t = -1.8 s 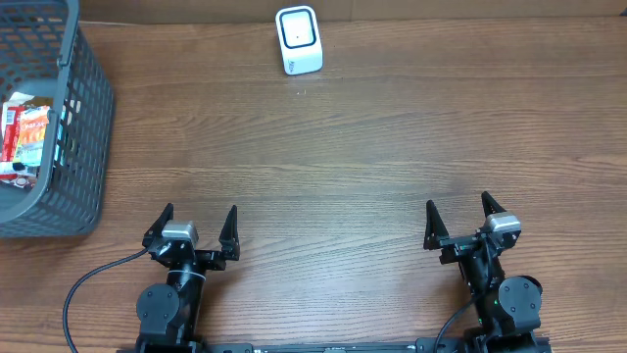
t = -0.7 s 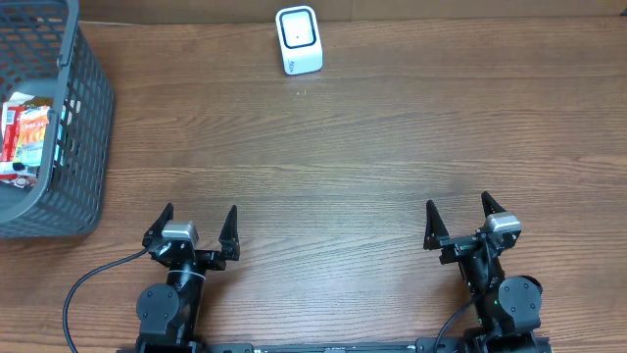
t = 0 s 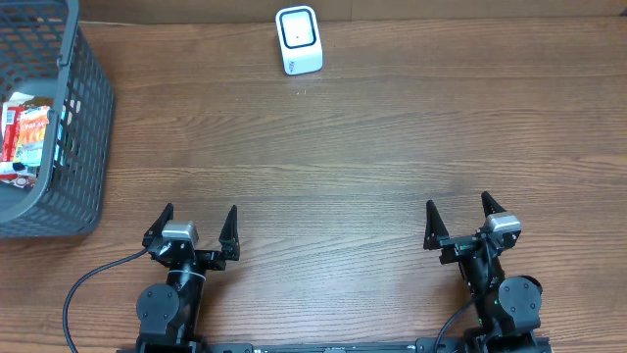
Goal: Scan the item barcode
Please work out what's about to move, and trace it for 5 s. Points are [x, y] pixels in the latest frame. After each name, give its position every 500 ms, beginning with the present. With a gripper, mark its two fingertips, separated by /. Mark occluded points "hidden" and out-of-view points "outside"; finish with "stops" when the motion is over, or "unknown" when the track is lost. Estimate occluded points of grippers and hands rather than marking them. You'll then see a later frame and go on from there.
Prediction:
robot's left gripper: [175, 207]/[226, 209] [175, 207]/[226, 209] [175, 207]/[226, 209] [175, 207]/[226, 209] [175, 207]/[226, 209] [169, 205]/[221, 206] [82, 204]/[167, 204] outside/[66, 140] [44, 46]/[138, 56] outside/[80, 50] outside/[11, 81]

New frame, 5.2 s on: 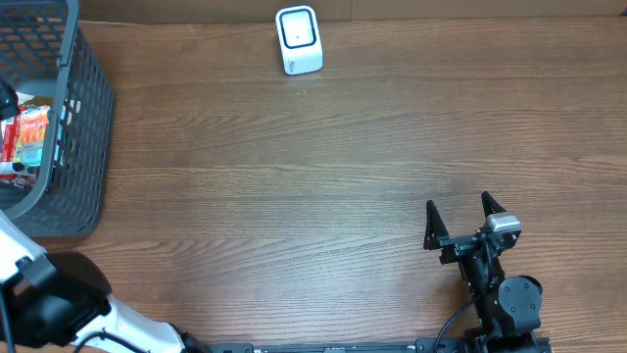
teal packet: [30, 140] [30, 140] [30, 140] [30, 140] [30, 140] [30, 140] [25, 117] [20, 94] [101, 100] [232, 130] [330, 178]
small orange packet: [33, 126] [33, 126] [33, 126] [33, 126] hidden hidden hidden hidden [78, 75] [204, 90] hidden
robot's left gripper: outside/[9, 99] [1, 146]/[49, 126] [32, 159]/[74, 141] [35, 155]/[76, 138] [43, 152]/[75, 140] [50, 149]/[72, 141] [29, 133]/[52, 125] outside [90, 101]/[120, 89] [228, 126]/[256, 123] [317, 175]/[341, 176]

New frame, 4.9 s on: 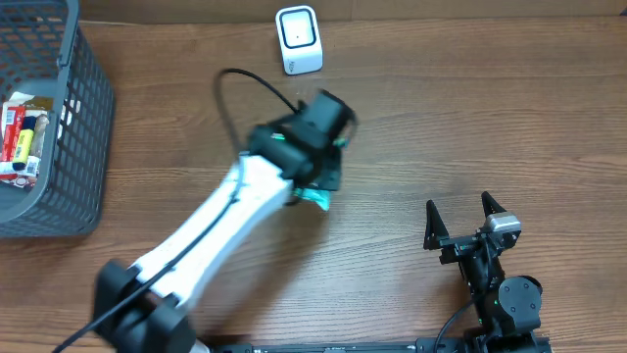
teal packet: [319, 174] [364, 192] stops
small orange packet: hidden hidden hidden hidden [370, 179] [370, 179] [370, 179] [370, 182] hidden [326, 161] [297, 171]
robot's left gripper: [306, 171]/[330, 172] [353, 192]/[376, 192] [350, 195]/[382, 195] [343, 189]/[391, 194] [344, 167]/[396, 173] [342, 176]/[389, 188] [352, 164]/[388, 173] [352, 178]/[379, 185] [359, 176]/[375, 181] [314, 159]/[328, 161] [285, 171]/[298, 172]

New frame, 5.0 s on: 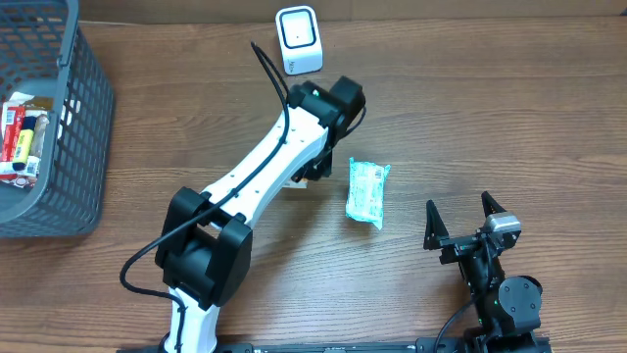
small orange packet: [297, 171] [293, 181] [290, 192] [288, 196] stops
robot's left gripper: [285, 171]/[298, 172] [279, 191]/[297, 193] [276, 178]/[300, 179] [272, 190]/[293, 191] [272, 203]/[293, 202] [268, 202]/[289, 201] [264, 198]/[284, 196] [261, 191]/[277, 189] [259, 177]/[274, 176] [260, 194]/[267, 193] [266, 187]/[274, 186]

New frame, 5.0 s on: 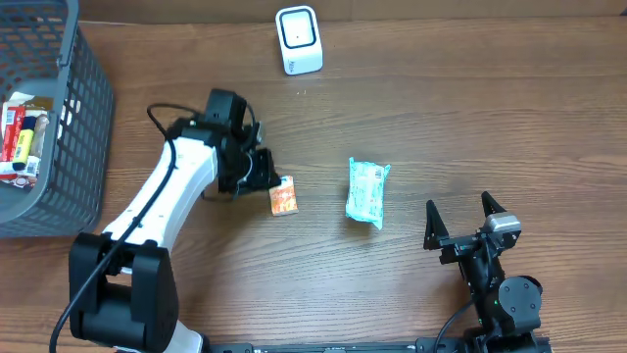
teal packet: [367, 193] [367, 193] [367, 193] [367, 193] [366, 195] [362, 192] [340, 191] [319, 193] [320, 196] stops
robot's left gripper: [266, 187]/[274, 186] [319, 164]/[354, 168] [351, 180]/[386, 190] [353, 185]/[380, 193] [355, 188]/[375, 194] [349, 184]/[365, 188] [312, 168]/[329, 169] [305, 191]/[321, 191] [305, 193]/[321, 193] [309, 194]/[325, 194] [306, 196]/[333, 196]

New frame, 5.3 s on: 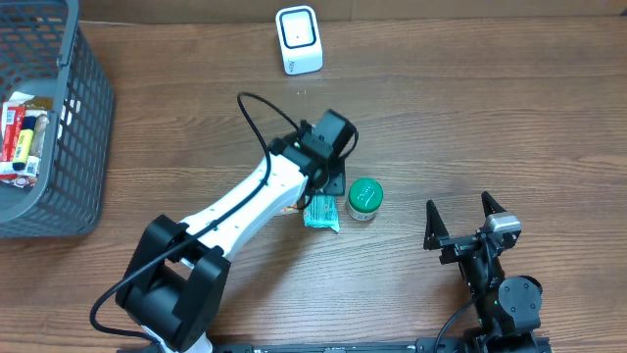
small orange packet: [283, 196] [283, 196] [283, 196] [285, 200] [285, 204] [285, 208] [287, 209] [299, 209] stops
robot's left gripper: [305, 181]/[333, 180] [270, 169]/[273, 169] [264, 168]/[264, 168] [269, 180]/[270, 180] [281, 186]/[281, 186] [267, 190]/[271, 190] [261, 213]/[266, 213] [275, 211]/[280, 211] [282, 212]/[282, 212] [262, 163]/[266, 163] [140, 25]/[191, 28]

